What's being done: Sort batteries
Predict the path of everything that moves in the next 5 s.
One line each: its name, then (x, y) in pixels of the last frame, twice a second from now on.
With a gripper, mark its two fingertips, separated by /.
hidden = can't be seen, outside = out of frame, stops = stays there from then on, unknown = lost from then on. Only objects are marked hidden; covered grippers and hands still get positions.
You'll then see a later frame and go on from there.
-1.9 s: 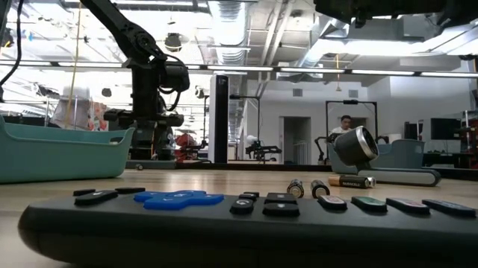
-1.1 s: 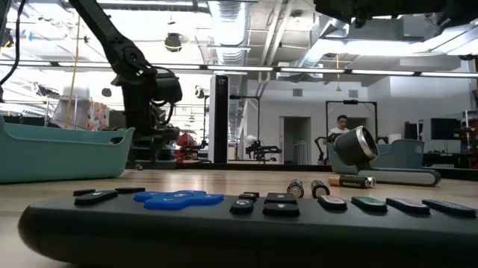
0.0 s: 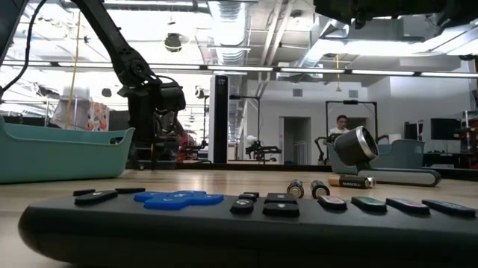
black and silver battery: (140, 167) (142, 167) (142, 167) (143, 167) (144, 165) (144, 145) (132, 116) (87, 109) (57, 129) hidden hidden
robot's left gripper: (128, 177)/(143, 179) (130, 178)/(141, 179) (130, 178)/(141, 180) (133, 179)/(141, 180) (138, 177)/(141, 178) (146, 153)/(149, 154) (145, 106)/(147, 106) (92, 111)/(94, 111) (56, 138)/(57, 141) (151, 79)/(154, 75) (217, 78)/(221, 71)
robot's right gripper: (312, 2)/(315, 10) (312, 2)/(315, 10) (312, 2)/(315, 10) (312, 2)/(315, 10) (312, 3)/(315, 10) (312, 3)/(315, 10) (311, 16)/(314, 22) (311, 19)/(315, 25) (303, 17)/(306, 24) (315, 40)/(312, 50) (419, 33)/(403, 54)

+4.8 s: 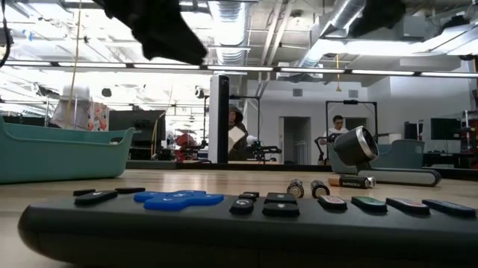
black and copper battery: hidden hidden hidden hidden hidden hidden hidden hidden (469, 100) (260, 75) (152, 41)
robot's left gripper: (203, 62)/(206, 54) (233, 84)/(237, 79) (221, 43)/(223, 37) (210, 37)/(212, 32) (207, 42)/(209, 37) (206, 44)/(208, 39) (206, 44)/(208, 39) (206, 44)/(208, 38) (216, 22)/(217, 13) outside outside
robot's right gripper: (358, 19)/(349, 38) outside outside outside outside outside outside outside (477, 114)/(475, 114) (239, 77)/(240, 78) (144, 34)/(146, 36)

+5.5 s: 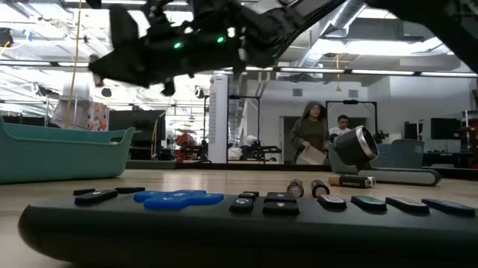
black and silver battery: (296, 188) (296, 188) (296, 188) (296, 188) (296, 188) (296, 188) (296, 188) (296, 188) (296, 188) (284, 188) (274, 187)
black and copper battery: (320, 189) (320, 189) (320, 189) (320, 189) (320, 189) (320, 189) (320, 189) (320, 189) (320, 189) (324, 190) (334, 191)
robot's left gripper: outside outside outside (188, 22)/(184, 13) (236, 100)/(242, 95) (259, 141)/(275, 136) (262, 148)/(282, 142) (269, 165)/(291, 159) (264, 168)/(289, 162) (268, 189)/(301, 184) (258, 194)/(288, 194)
robot's right gripper: (92, 67)/(96, 69) (66, 78)/(85, 88) (154, 42)/(166, 50) (264, 28)/(271, 37) (307, 0)/(312, 8) outside outside outside stops

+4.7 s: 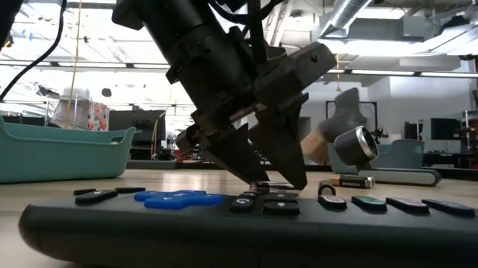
black and silver battery: (276, 188) (273, 187) (267, 185) (271, 168) (308, 106) (322, 93) (330, 110) (338, 125) (338, 123) (338, 128) (336, 134)
black and copper battery: (326, 190) (340, 191) stops
robot's left gripper: (266, 190)/(299, 186) (246, 197)/(269, 200) (240, 214)/(245, 217) (269, 174)/(272, 175) (318, 109)/(321, 108) (324, 96)/(327, 94) (346, 114)/(349, 113) (338, 128)/(340, 127) (339, 124)/(341, 123) (337, 129)/(339, 128) (334, 133)/(337, 131)

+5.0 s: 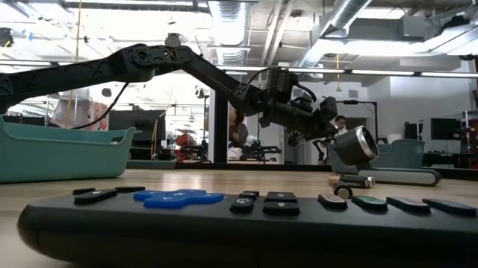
robot's left gripper: (334, 133)/(337, 131) (334, 134)/(337, 132) (332, 135)/(338, 131) (337, 115)/(343, 111) (348, 90)/(348, 90) (299, 65)/(299, 65) (226, 24)/(226, 24) (193, 15)/(193, 15) (192, 19)/(192, 19) (192, 20)/(192, 20) (191, 25)/(191, 25)
robot's right gripper: outside outside outside outside outside outside outside (297, 86)/(283, 89) (359, 163)/(327, 153) (352, 174)/(332, 163) (343, 188)/(330, 175)

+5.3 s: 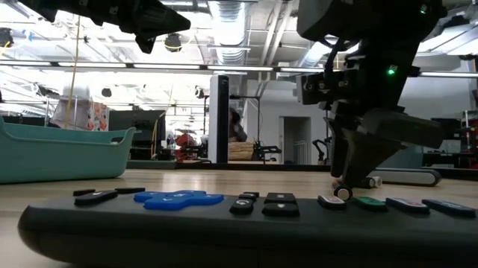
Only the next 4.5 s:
black and copper battery: (355, 182) (367, 181) (374, 180) (378, 180) (377, 180) (375, 180) (372, 180) (365, 181) (353, 182) (308, 148)
black and silver battery: (363, 181) (379, 179) stops
robot's right gripper: (346, 191)/(335, 178) (336, 164)/(332, 152) (370, 158)/(370, 150) (378, 177)/(380, 169) (377, 182)/(379, 175) (375, 183)/(376, 177) (367, 192)/(371, 187) (363, 199)/(365, 197) (353, 190)/(353, 189) (304, 154)/(304, 154)

